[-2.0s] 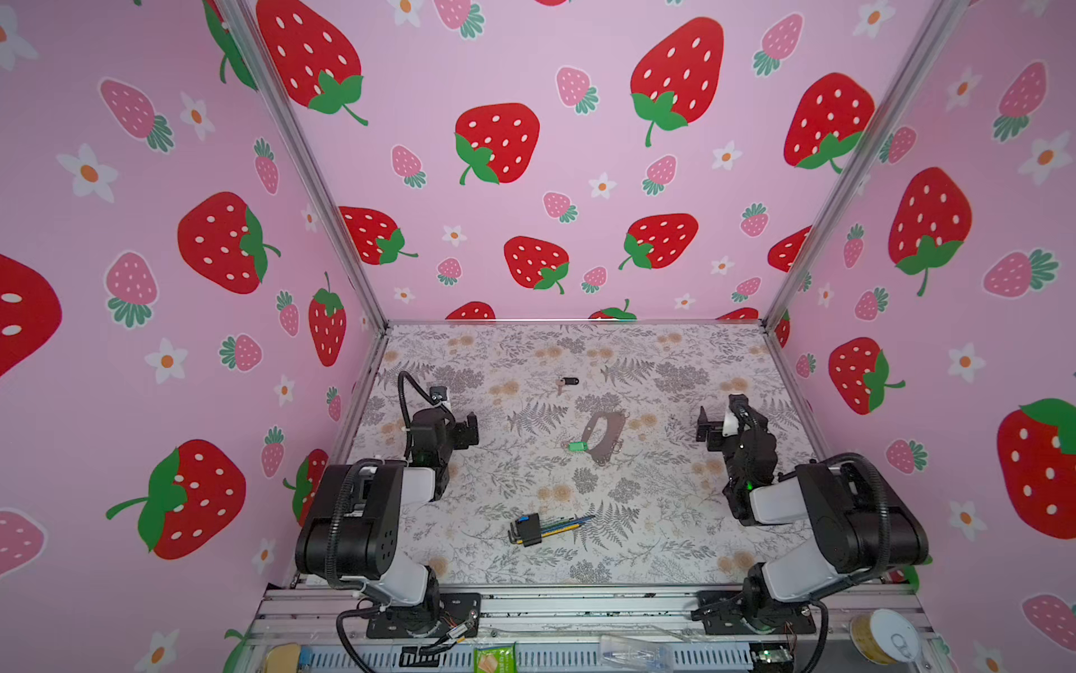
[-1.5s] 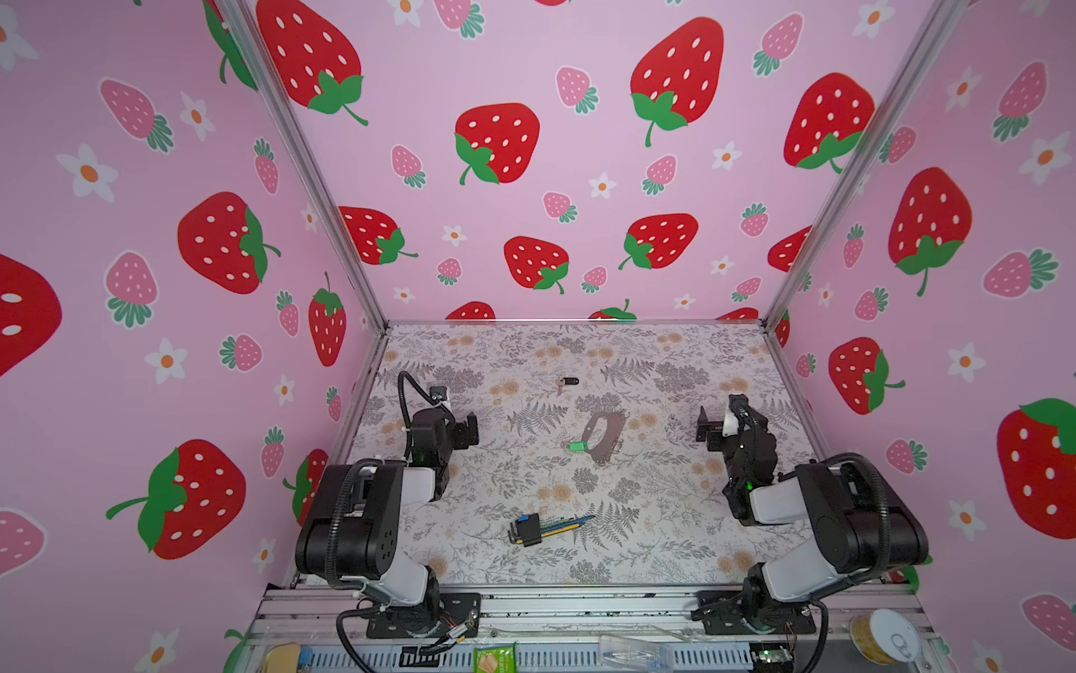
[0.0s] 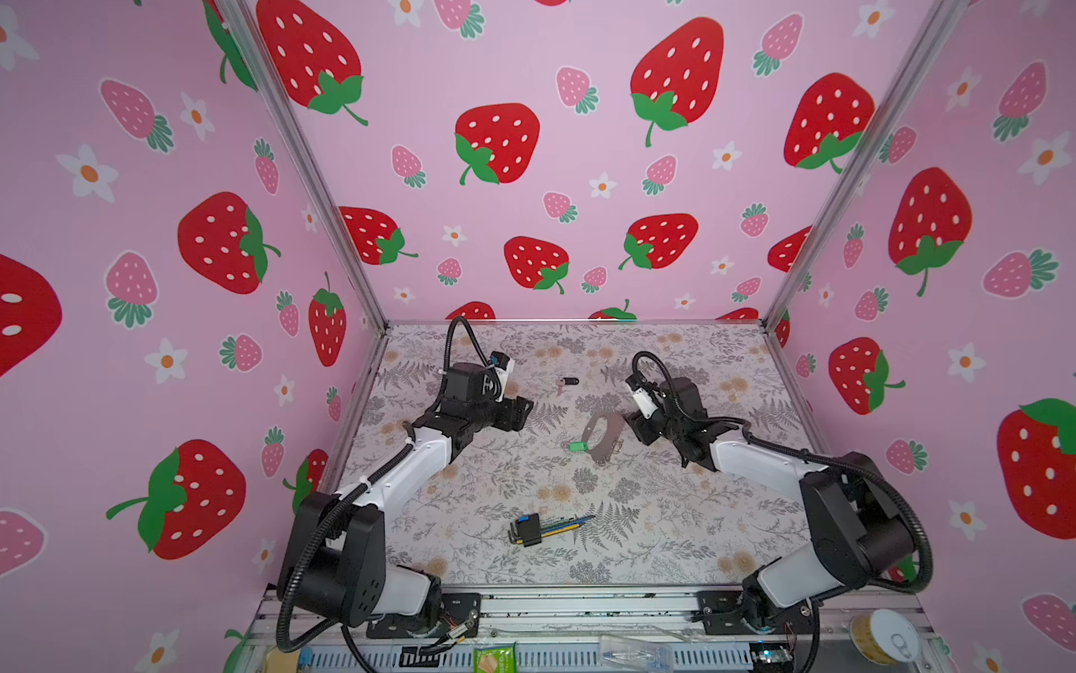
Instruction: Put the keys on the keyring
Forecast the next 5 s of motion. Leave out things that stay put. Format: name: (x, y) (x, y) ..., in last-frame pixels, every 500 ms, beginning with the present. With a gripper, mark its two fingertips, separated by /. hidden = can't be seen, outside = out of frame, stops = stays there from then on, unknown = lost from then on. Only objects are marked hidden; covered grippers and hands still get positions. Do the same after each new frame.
flat metal keyring plate: (604, 436) (604, 436) (604, 436) (604, 436) (604, 436) (603, 435) (600, 428) (594, 417) (589, 422) (586, 442) (585, 453)
robot's left gripper: (504, 396)/(531, 404) (519, 407)/(543, 416) (517, 407)/(538, 415) (518, 407)/(538, 415) (519, 408)/(537, 414) (519, 408)/(536, 414) (526, 406)/(542, 415) (537, 403)/(548, 414) (558, 409)/(563, 419) (582, 414)/(585, 422) (584, 416)/(586, 423)
robot's right gripper: (624, 417)/(640, 404) (624, 421)/(636, 411) (630, 416)/(637, 409) (627, 417)/(633, 411) (627, 418)/(630, 415) (628, 418)/(628, 417) (624, 405)/(624, 405) (617, 397)/(617, 397) (609, 400)/(609, 400) (601, 417)/(601, 417) (598, 424)/(598, 424)

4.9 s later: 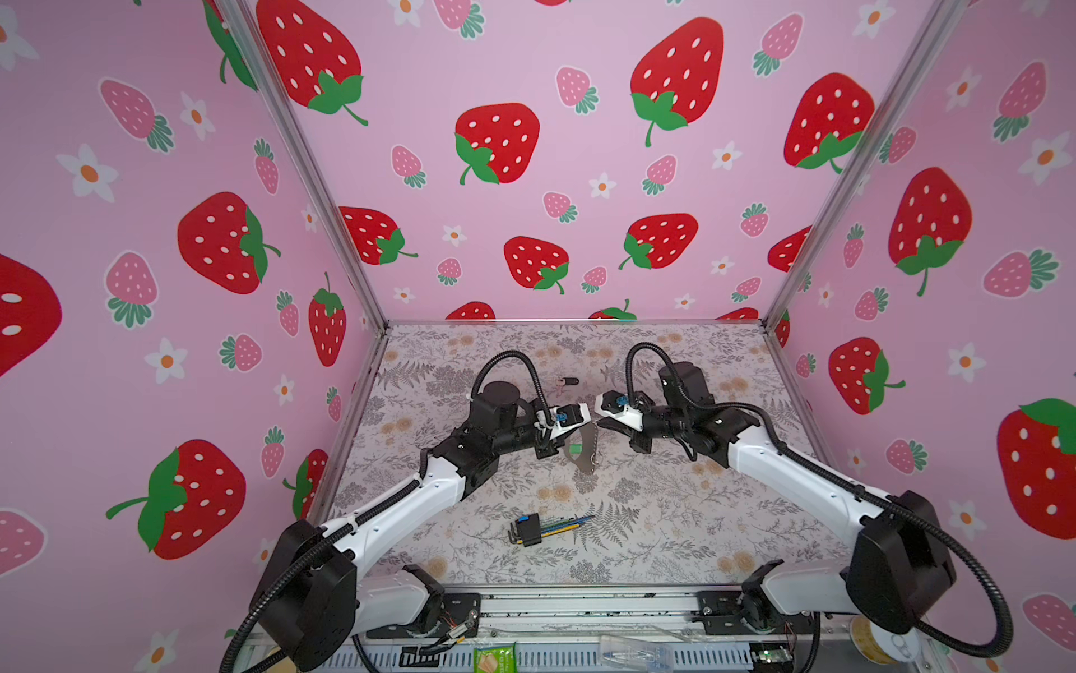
robot's left gripper: (583, 415)/(585, 422) (585, 423)/(587, 430) (584, 423)/(586, 430) (586, 424)/(587, 427) (589, 428)/(589, 428) (592, 420)/(592, 420) (597, 420)/(597, 420) (591, 426)/(591, 426) (589, 429)/(589, 429) (589, 434)/(589, 434) (592, 443)/(592, 443)

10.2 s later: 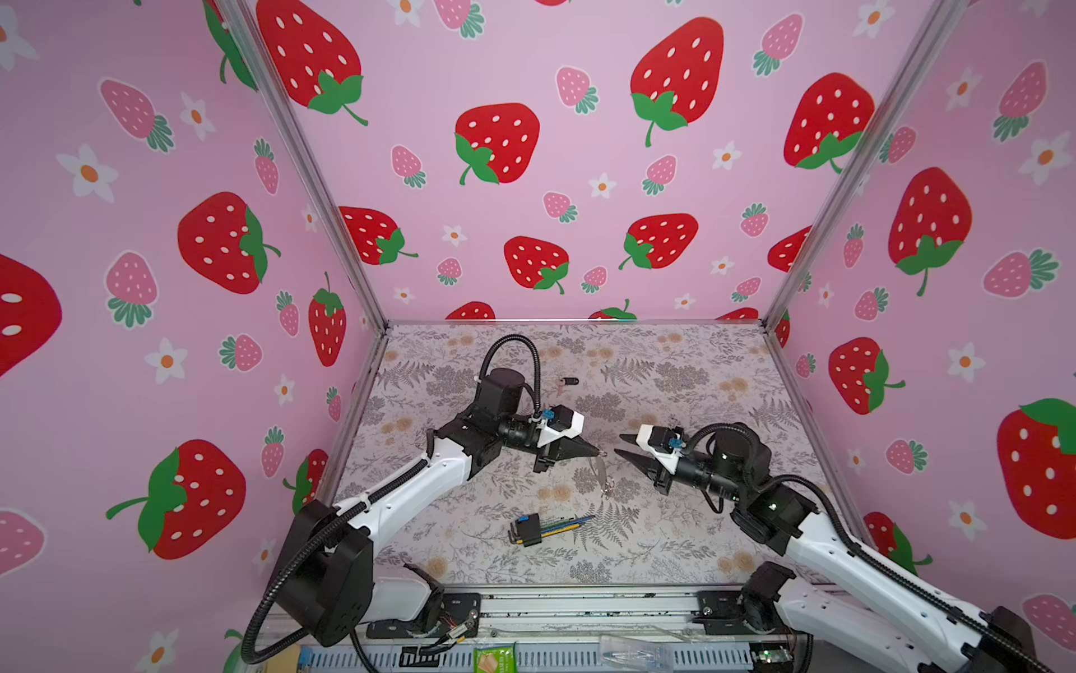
robot's left gripper: (598, 453)/(598, 453) (600, 453)/(600, 453) (601, 452)/(601, 452) (600, 453)/(600, 453) (599, 448)/(598, 457) (577, 439)/(577, 447) (585, 448)/(585, 454) (577, 453)/(577, 458) stops
robot's right gripper: (615, 451)/(620, 438) (606, 461)/(608, 452) (607, 458)/(608, 451) (606, 456)/(606, 453) (604, 455)/(604, 454) (602, 448)/(602, 448) (600, 454)/(600, 453) (595, 457)/(595, 456) stops

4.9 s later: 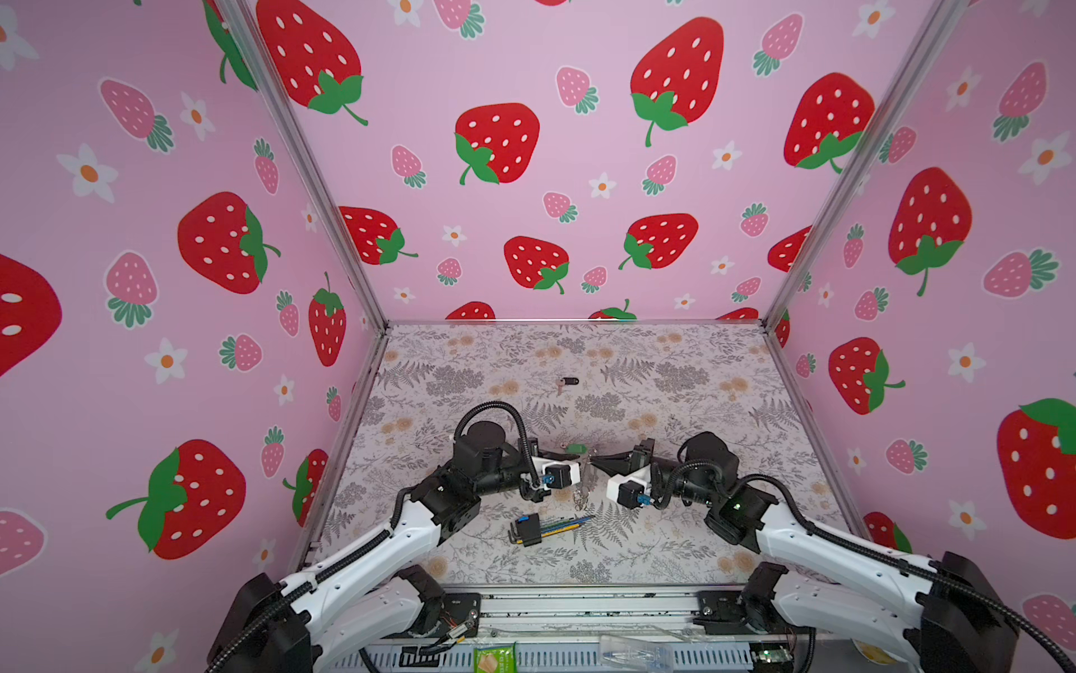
flat metal keyring plate: (582, 485) (580, 485) (585, 486) (588, 486) (586, 482) (567, 461) (548, 439) (536, 429) stops
robot's left gripper: (578, 457)/(578, 463) (582, 459)/(582, 465) (586, 461)/(586, 464) (586, 460)/(586, 464) (586, 461)/(586, 461) (586, 456)/(586, 456) (547, 424)/(547, 424) (522, 409)/(522, 409) stops
robot's right gripper: (591, 460)/(591, 460) (591, 461)/(591, 461) (591, 462)/(591, 462) (591, 463)/(591, 462) (591, 465)/(592, 456) (604, 465)/(608, 449) (598, 487)/(599, 474) (569, 434)/(573, 426) (568, 434)/(572, 431) (567, 441)/(571, 438) (563, 444)/(568, 441)

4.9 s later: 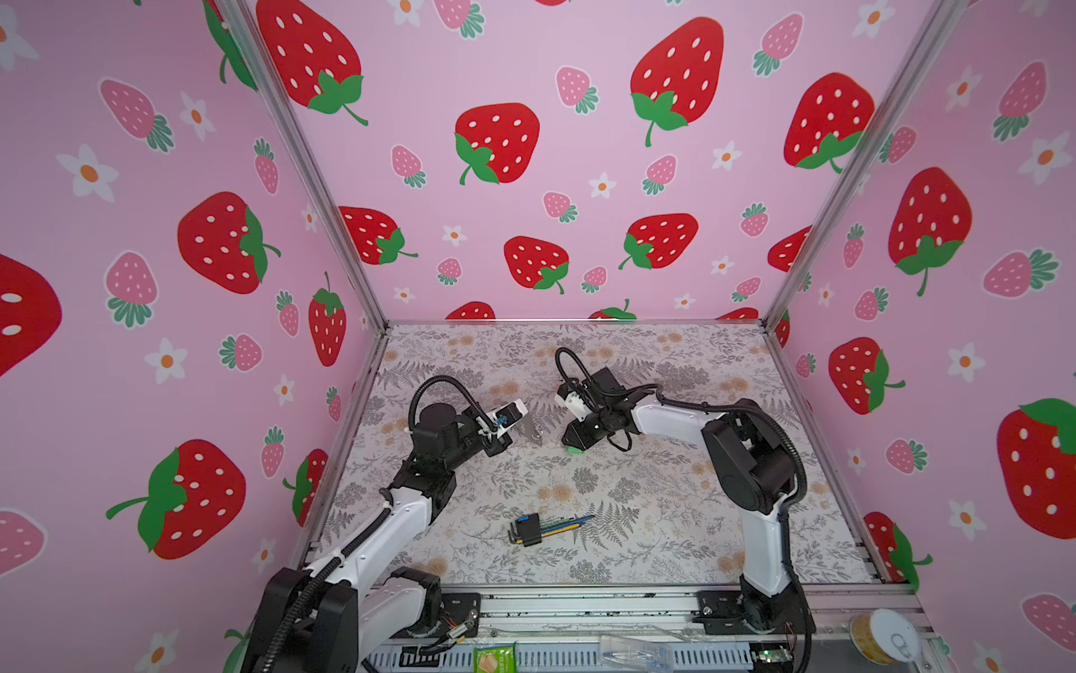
flat metal keyring plate: (531, 427) (535, 429) (535, 429) (533, 429) (532, 432) (556, 450) (569, 465) (578, 471) (581, 483) stops
robot's left gripper: (519, 406)/(519, 406) (519, 406)/(519, 406) (519, 407)/(519, 407) (520, 407)/(520, 407) (527, 410)/(527, 410) (550, 435)/(550, 435) (567, 448)/(567, 448) (577, 454)/(577, 454) (582, 461)/(582, 461) stops
robot's right gripper: (563, 443)/(567, 440) (564, 445)/(568, 442) (564, 449)/(566, 447) (567, 448)/(567, 448) (576, 442)/(576, 442) (589, 431)/(589, 431) (604, 446)/(604, 446) (605, 452)/(605, 452) (602, 455)/(602, 454) (596, 459)/(596, 459) (594, 468)/(594, 468)

